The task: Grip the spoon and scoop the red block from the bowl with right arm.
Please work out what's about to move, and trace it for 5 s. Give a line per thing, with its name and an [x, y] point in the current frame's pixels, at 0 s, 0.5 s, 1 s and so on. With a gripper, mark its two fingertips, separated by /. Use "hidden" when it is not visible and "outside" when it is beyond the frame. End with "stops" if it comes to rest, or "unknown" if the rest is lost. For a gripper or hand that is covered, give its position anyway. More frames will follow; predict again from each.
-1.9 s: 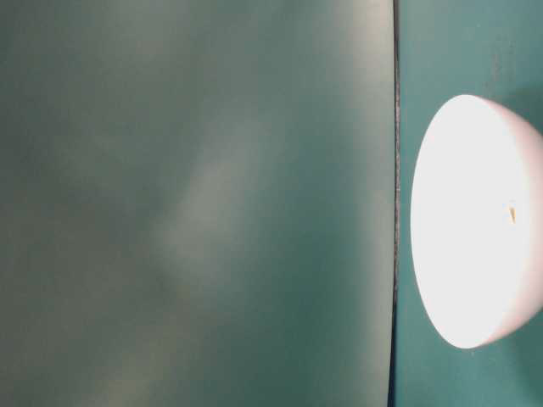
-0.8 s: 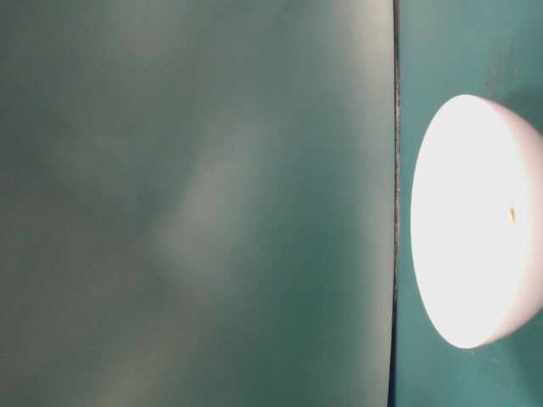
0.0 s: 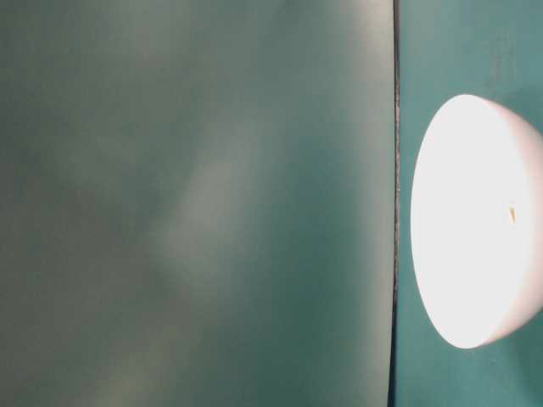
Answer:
red plastic spoon: hidden hidden hidden hidden hidden [478, 78] [358, 103] [361, 121] [406, 135] [452, 149] [468, 173]
robot's right gripper: outside outside outside outside outside outside outside [293, 33]/[296, 38] [345, 72]/[340, 71] [393, 95]/[383, 92] [412, 126]/[399, 122]

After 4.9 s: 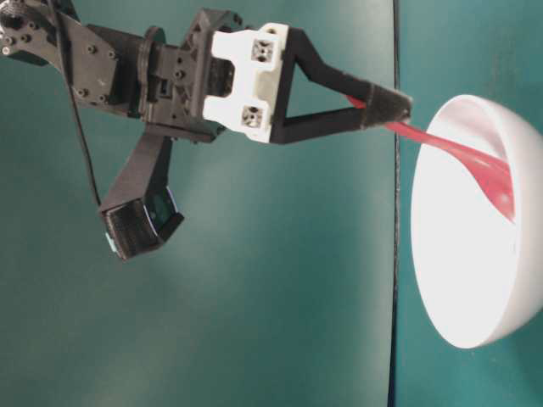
red plastic spoon: [468, 163] [467, 216] [454, 220] [441, 222] [393, 176] [379, 102] [490, 19] hidden hidden hidden hidden
robot's right gripper: [407, 122]/[395, 118] [407, 170]/[396, 160] [395, 197]/[389, 181] [378, 172]/[379, 157] [354, 159]/[360, 147] outside outside outside outside outside outside

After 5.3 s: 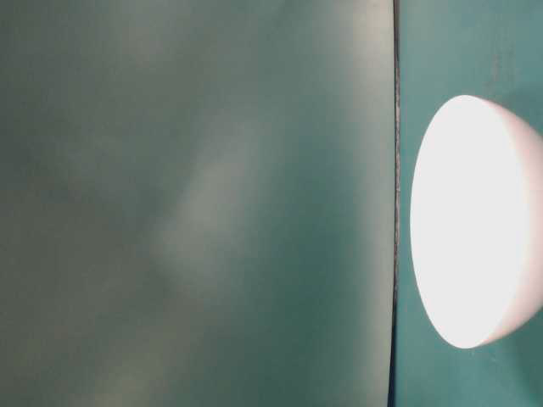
red plastic spoon: hidden hidden hidden hidden hidden [494, 63] [308, 111] [363, 124] [430, 127] [470, 148] [475, 191]
small red block: hidden hidden hidden hidden hidden hidden hidden hidden hidden [513, 246] [505, 265]
robot's right gripper: outside outside outside outside outside outside outside [250, 63]/[254, 59] [358, 83]/[349, 74] [403, 99]/[388, 88] [408, 166]/[395, 148]

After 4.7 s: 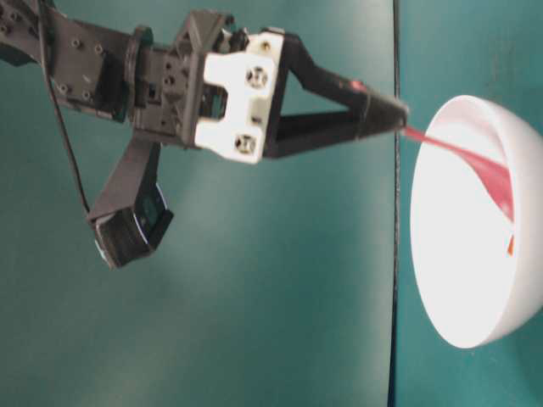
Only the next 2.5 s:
red plastic spoon: [477, 166] [474, 209] [457, 242] [435, 246] [405, 207] [284, 182]
small red block: [513, 246] [498, 279] [484, 305] [455, 301] [413, 260] [284, 233]
white bowl: [480, 221] [480, 221] [478, 234] [480, 221] stops
robot's right gripper: [403, 136]/[389, 121] [405, 180]/[393, 160] [384, 212]/[377, 187] [365, 199]/[365, 175] [337, 130]/[346, 118] [216, 78]/[242, 78]

